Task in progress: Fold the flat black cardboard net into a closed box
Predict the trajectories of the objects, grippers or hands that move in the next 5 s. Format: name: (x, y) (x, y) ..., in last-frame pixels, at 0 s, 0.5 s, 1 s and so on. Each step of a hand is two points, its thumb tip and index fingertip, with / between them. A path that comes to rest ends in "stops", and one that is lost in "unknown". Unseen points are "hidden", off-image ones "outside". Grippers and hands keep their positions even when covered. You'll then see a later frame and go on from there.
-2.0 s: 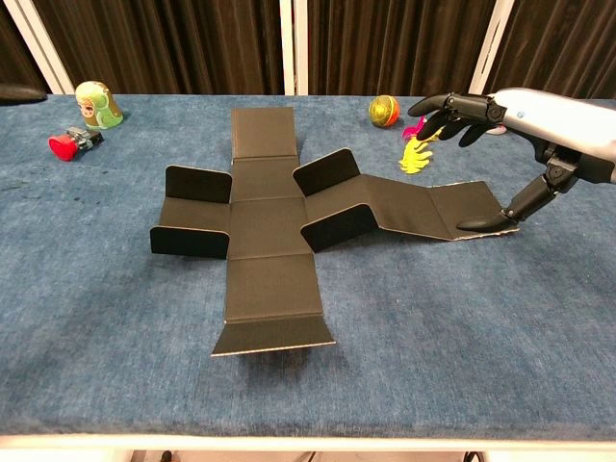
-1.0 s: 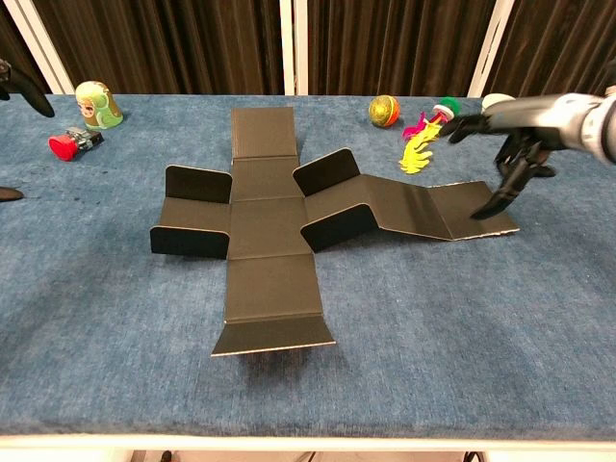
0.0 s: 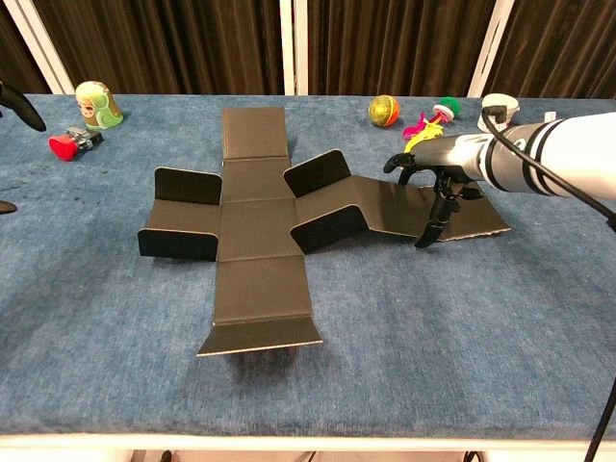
black cardboard box net: (285, 224) (276, 225) (278, 213) (283, 208) (282, 212) (282, 212) (287, 221) (287, 226) (282, 220) (273, 204) (262, 193)
left robot hand: (15, 208)/(43, 130) (10, 206)/(37, 127) (30, 233)/(63, 146) (85, 253)/(121, 150) (144, 233)/(172, 128) (168, 231)/(202, 123) (195, 232)/(216, 131) (199, 245)/(219, 157) (203, 254)/(219, 175) (204, 247)/(213, 178) (197, 246)/(208, 184)
right robot hand: (417, 245)/(385, 170) (399, 244)/(372, 176) (397, 223)/(368, 153) (399, 216)/(368, 145) (395, 217)/(360, 147) (389, 209)/(344, 138) (375, 188)/(304, 127) (361, 178)/(274, 127) (336, 171)/(238, 126) (320, 165)/(215, 108) (327, 165)/(234, 88)

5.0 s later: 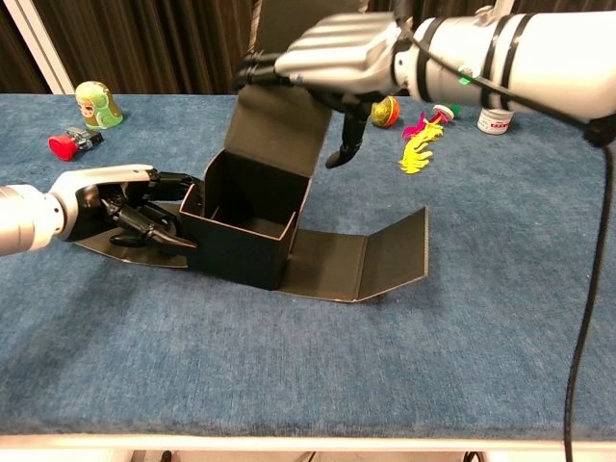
black cardboard box net: (261, 193) (240, 181) (200, 126) (185, 74) (192, 63) (206, 107) (213, 148) (211, 179) (226, 187) (238, 188) (251, 187)
left robot hand: (196, 246)/(208, 185) (179, 229)/(182, 171) (154, 170)/(157, 136) (145, 115)/(166, 106) (156, 97)/(191, 102) (167, 158)/(164, 123) (181, 209)/(175, 157) (196, 256)/(187, 193) (195, 263)/(195, 192) (200, 265)/(208, 187) (202, 259)/(216, 179)
right robot hand: (327, 166)/(235, 87) (348, 136)/(269, 26) (441, 76)/(412, 2) (418, 64)/(392, 0) (301, 43)/(267, 0) (289, 87)/(223, 2) (286, 153)/(182, 35) (281, 184)/(197, 96) (303, 220)/(239, 163) (322, 235)/(262, 187) (340, 242)/(284, 193)

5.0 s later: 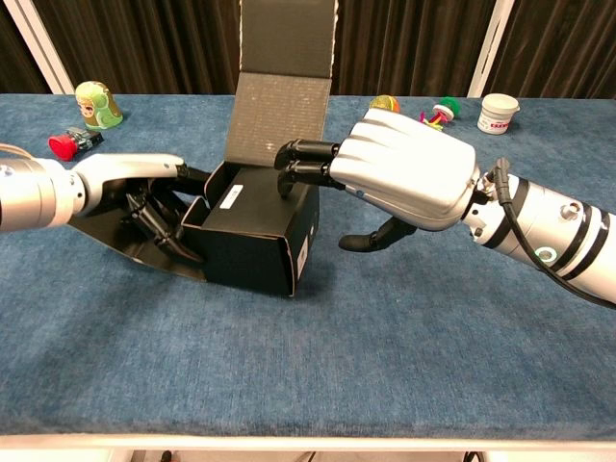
black cardboard box net: (251, 188) (245, 175) (251, 182) (254, 181) (257, 186) (256, 192) (254, 193) (263, 193) (260, 189) stops
left robot hand: (203, 260)/(217, 180) (192, 244)/(209, 166) (196, 251)/(213, 175) (207, 244)/(216, 177) (210, 249)/(218, 179) (207, 260)/(221, 182) (204, 264)/(220, 181) (204, 259)/(221, 179) (206, 257)/(222, 175) (203, 259)/(218, 178) (204, 259)/(218, 178)
right robot hand: (340, 243)/(284, 194) (339, 230)/(283, 178) (328, 238)/(258, 177) (327, 243)/(252, 179) (330, 248)/(256, 189) (335, 258)/(262, 202) (341, 251)/(275, 201) (346, 248)/(281, 201) (328, 246)/(264, 193) (332, 228)/(251, 158) (332, 249)/(279, 209)

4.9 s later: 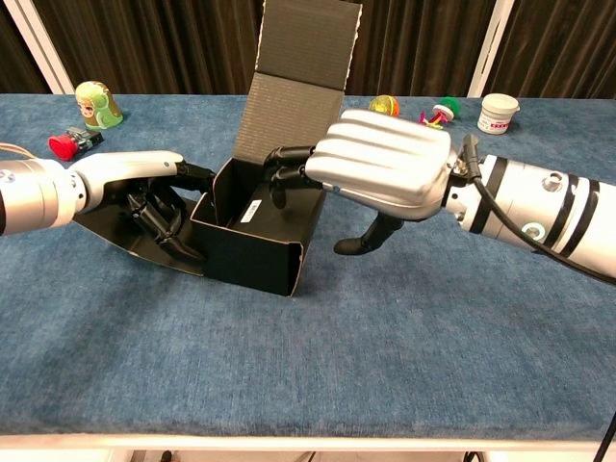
black cardboard box net: (257, 190) (258, 190) (259, 190) (252, 188) (244, 193) (249, 208) (250, 212) (250, 212) (243, 202) (224, 144) (253, 75)
left robot hand: (204, 259)/(218, 178) (205, 257)/(218, 179) (204, 256)/(217, 180) (201, 258)/(215, 178) (206, 251)/(219, 175) (197, 232)/(211, 171) (157, 183)/(174, 120) (139, 158)/(155, 95) (128, 152)/(144, 91) (117, 132)/(129, 78) (117, 189)/(122, 146)
right robot hand: (335, 248)/(279, 206) (321, 250)/(281, 221) (311, 236)/(285, 228) (303, 224)/(280, 222) (336, 222)/(265, 173) (377, 211)/(293, 115) (399, 229)/(347, 119) (361, 234)/(331, 151) (316, 242)/(297, 165) (269, 182)/(278, 125) (292, 97)/(309, 71)

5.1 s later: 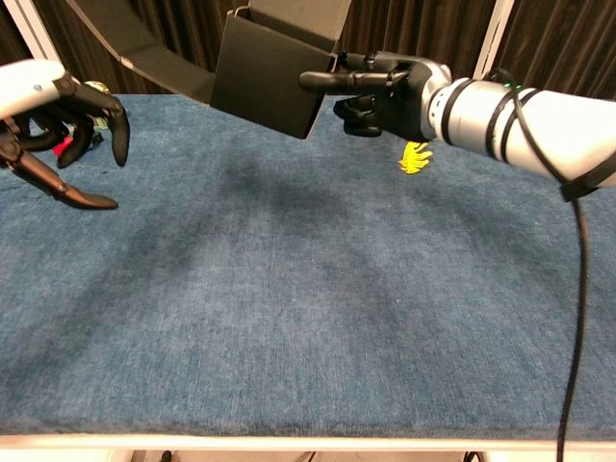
black cardboard box net: (262, 62) (265, 92) (262, 115) (261, 130) (264, 139) (263, 154) (264, 171) (267, 178) (267, 180) (263, 187) (265, 172)
left robot hand: (117, 204)/(121, 164) (139, 139)/(135, 43) (183, 118)/(207, 58) (195, 136)/(232, 66) (202, 156)/(247, 83) (204, 189)/(256, 121) (204, 232)/(254, 183) (200, 248)/(249, 203) (195, 255)/(244, 209) (193, 256)/(241, 214) (196, 238)/(239, 194)
right robot hand: (300, 80)/(318, 60) (313, 123)/(327, 89) (296, 146)/(310, 102) (291, 167)/(303, 118) (293, 181)/(304, 129) (292, 197)/(301, 141) (296, 215)/(301, 154) (302, 232)/(306, 164) (300, 239)/(304, 167) (299, 244)/(301, 170) (300, 229)/(304, 155)

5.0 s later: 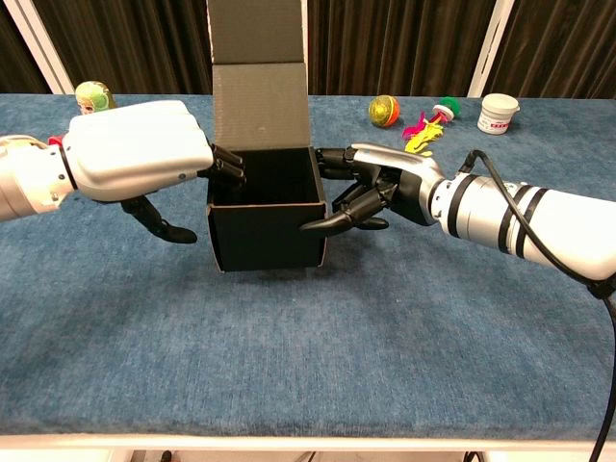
black cardboard box net: (265, 172) (280, 155) (280, 154) (282, 156) (282, 157) (282, 157) (285, 155) (287, 135) (286, 120) (280, 143) (256, 177)
left robot hand: (196, 238)/(239, 194) (169, 199)/(220, 146) (130, 159)/(169, 68) (142, 182)/(161, 98) (176, 227)/(191, 142) (212, 228)/(224, 143) (237, 224)/(246, 145) (246, 204)/(249, 132) (239, 194)/(244, 112) (234, 205)/(241, 124) (218, 215)/(214, 141)
right robot hand: (300, 229)/(304, 155) (313, 207)/(318, 139) (307, 210)/(315, 137) (342, 207)/(337, 130) (422, 129)/(396, 67) (450, 112)/(419, 53) (459, 116)/(428, 58) (453, 140)/(430, 99) (390, 92)/(376, 69) (305, 79)/(271, 34) (276, 145)/(253, 74)

